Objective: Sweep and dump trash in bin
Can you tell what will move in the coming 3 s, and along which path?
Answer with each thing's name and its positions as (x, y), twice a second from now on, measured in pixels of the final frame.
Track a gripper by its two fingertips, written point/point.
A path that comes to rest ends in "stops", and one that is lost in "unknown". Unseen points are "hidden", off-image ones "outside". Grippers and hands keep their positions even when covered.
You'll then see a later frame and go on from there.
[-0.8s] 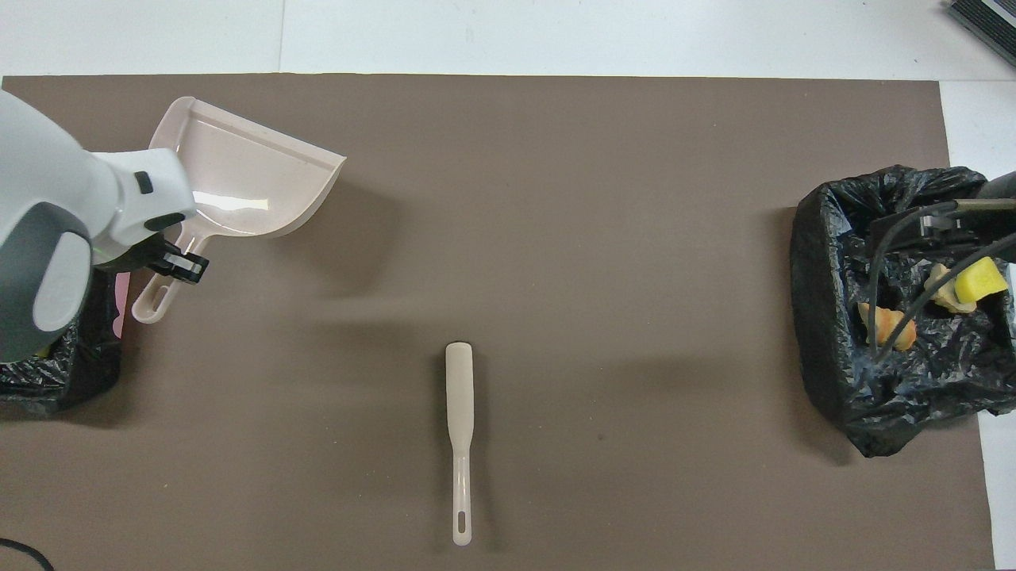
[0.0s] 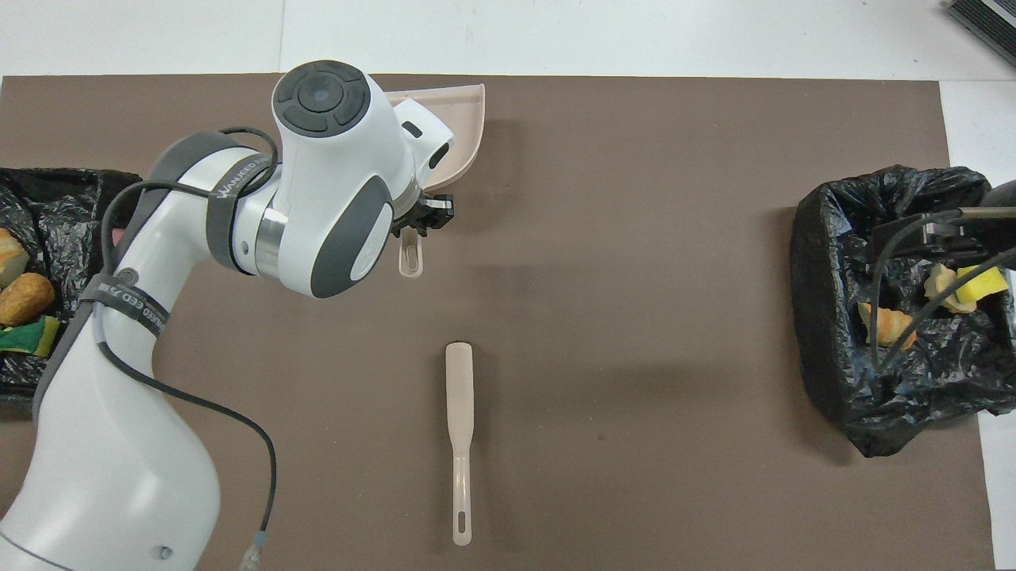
beige plastic dustpan: (411, 149) (448, 170) (448, 195) stops
robot's left gripper: (419, 227)/(398, 229) (459, 244)/(439, 246) (459, 260)/(435, 261) (419, 253)/(355, 253) (199, 244)/(114, 239) (58, 260)/outside (55, 257)/outside

